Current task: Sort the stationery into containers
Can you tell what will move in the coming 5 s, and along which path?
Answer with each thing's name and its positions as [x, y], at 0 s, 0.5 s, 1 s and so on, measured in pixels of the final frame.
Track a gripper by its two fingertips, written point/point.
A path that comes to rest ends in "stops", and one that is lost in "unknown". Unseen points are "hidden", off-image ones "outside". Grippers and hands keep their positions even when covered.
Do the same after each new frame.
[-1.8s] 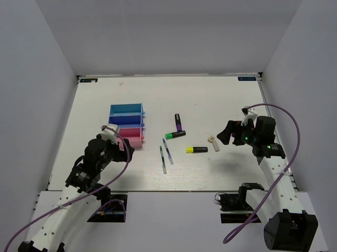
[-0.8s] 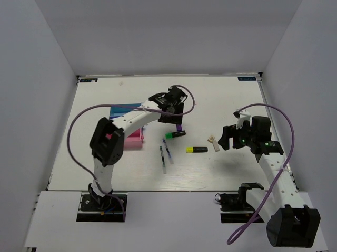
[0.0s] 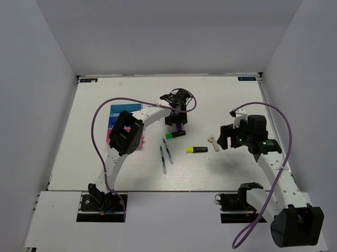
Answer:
purple-capped highlighter: [178, 122] [178, 122] [176, 122] [170, 120] [143, 110] [128, 108] [127, 106] [128, 105] [126, 108] [126, 109] hidden
robot's left gripper: [172, 125]/[183, 124] [171, 125]/[180, 125] [172, 125]/[176, 126] [168, 125]/[172, 126] [139, 108]/[144, 108] [126, 113]/[129, 109] [131, 109]/[132, 104] [130, 106]/[131, 101] [127, 109]/[128, 105] [127, 112]/[128, 105] [131, 108]/[131, 108]
robot's right gripper: [218, 141]/[231, 137] [218, 141]/[232, 136] [218, 140]/[232, 136] [219, 140]/[232, 136] [219, 140]/[232, 136] [218, 141]/[231, 136] [218, 141]/[231, 136] [218, 141]/[231, 136] [218, 141]/[231, 136] [218, 141]/[231, 136] [225, 139]/[225, 139]

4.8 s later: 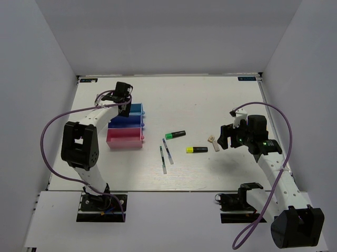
green-capped highlighter: [175, 135] [175, 135] [175, 135] [175, 135] [175, 135] [174, 134] [167, 122] hidden hidden hidden hidden
robot's left gripper: [126, 112]/[128, 105] [149, 109]/[161, 105] [176, 134]/[178, 138] [174, 133]/[177, 140] [174, 130]/[177, 139] [173, 133]/[175, 137] [167, 131]/[170, 134] [144, 107]/[147, 111] [128, 103]/[131, 106] stops
robot's right gripper: [218, 141]/[231, 136] [216, 143]/[230, 137] [219, 142]/[219, 142] stops

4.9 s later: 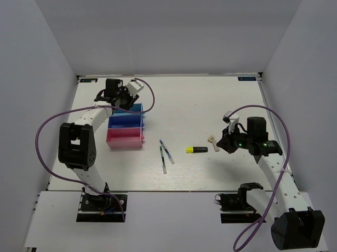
yellow-capped highlighter: [197, 150] [197, 150] [197, 150] [197, 150] [197, 150] [197, 150] [195, 149] [191, 133] hidden hidden hidden
robot's left gripper: [129, 102]/[132, 105] [128, 102]/[131, 105] [127, 105]/[130, 107] [124, 103]/[130, 108] [127, 107]/[139, 110] [122, 153]/[134, 155] [122, 155]/[134, 157] [120, 154]/[132, 156] [114, 152]/[127, 153] [108, 152]/[122, 152] [106, 152]/[120, 151]
robot's right gripper: [217, 144]/[217, 144] [217, 144]/[217, 144] [217, 144]/[217, 144] [216, 145]/[218, 143] [207, 159]/[211, 145] [202, 154]/[202, 144] [197, 150]/[197, 147] [198, 145]/[197, 142] [168, 106]/[167, 102] [143, 106]/[142, 102] [137, 108]/[136, 105]

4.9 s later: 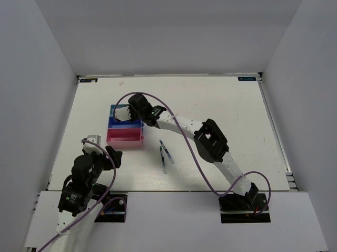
green pen with clear cap: [163, 160] [163, 160] [163, 160] [163, 160] [163, 160] [163, 160] [163, 160] [163, 160] [163, 160] [162, 159] [158, 144]
robot's left gripper: [107, 152]/[121, 151] [106, 152]/[120, 151] [106, 152]/[120, 151] [106, 152]/[119, 151] [120, 151]/[120, 151] [142, 150]/[142, 150] [157, 152]/[163, 154] [155, 155]/[162, 156] [160, 155]/[166, 156] [162, 154]/[163, 154] [162, 145]/[163, 145]
robot's right gripper: [138, 108]/[137, 105] [135, 108]/[135, 105] [136, 111]/[135, 106] [135, 111]/[135, 105] [143, 96]/[143, 96] [190, 124]/[193, 121] [203, 134]/[207, 132] [206, 133]/[210, 132] stops

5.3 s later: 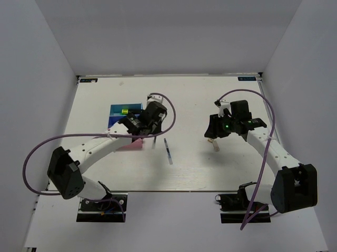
green pen with clear cap: [156, 135] [135, 118] [131, 113] [131, 118] [127, 125] [127, 125] hidden hidden hidden hidden [127, 125]
blue pen with clear cap: [168, 151] [168, 151] [168, 151] [168, 151] [168, 151] [168, 151] [168, 151] [168, 151] [168, 151] [164, 150] [136, 117]
robot's left gripper: [156, 128]/[157, 128] [135, 108]/[136, 108] [136, 108]/[137, 109] [135, 114]/[136, 114] [132, 114]/[136, 118] [164, 112]/[164, 112] [162, 134]/[167, 134] [161, 144]/[167, 143] [164, 146]/[168, 145] [165, 145]/[165, 145] [135, 113]/[135, 113]
robot's right gripper: [205, 135]/[211, 133] [204, 135]/[211, 133] [204, 135]/[210, 133] [205, 135]/[211, 133] [205, 134]/[211, 133] [205, 135]/[211, 133] [209, 134]/[216, 133] stops

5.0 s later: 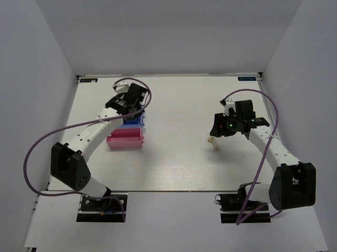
blue pen with clear cap: [136, 117] [124, 113] [124, 117] [126, 124] [126, 124] [126, 124] [126, 124] [126, 124] [126, 124] hidden hidden
long off-white eraser: [215, 146] [215, 146] [215, 146] [215, 146] [215, 146] [215, 146] [215, 146] [181, 139] [149, 131] hidden hidden
robot's left gripper: [135, 113]/[135, 113] [118, 107]/[118, 107] [118, 111]/[118, 111] [115, 117]/[121, 110] [144, 118]/[150, 117] [136, 152]/[146, 156] [133, 150]/[143, 155] [136, 132]/[146, 138] [137, 130]/[147, 136] [137, 131]/[147, 137] [137, 133]/[147, 139]
robot's right gripper: [211, 133]/[218, 132] [210, 133]/[217, 132] [210, 133]/[217, 132] [210, 133]/[218, 132] [219, 137]/[224, 135] [212, 148]/[220, 144] [216, 146]/[216, 146] [176, 130]/[177, 129] [139, 136]/[139, 135] [132, 135]/[132, 134] [132, 135]/[134, 131]

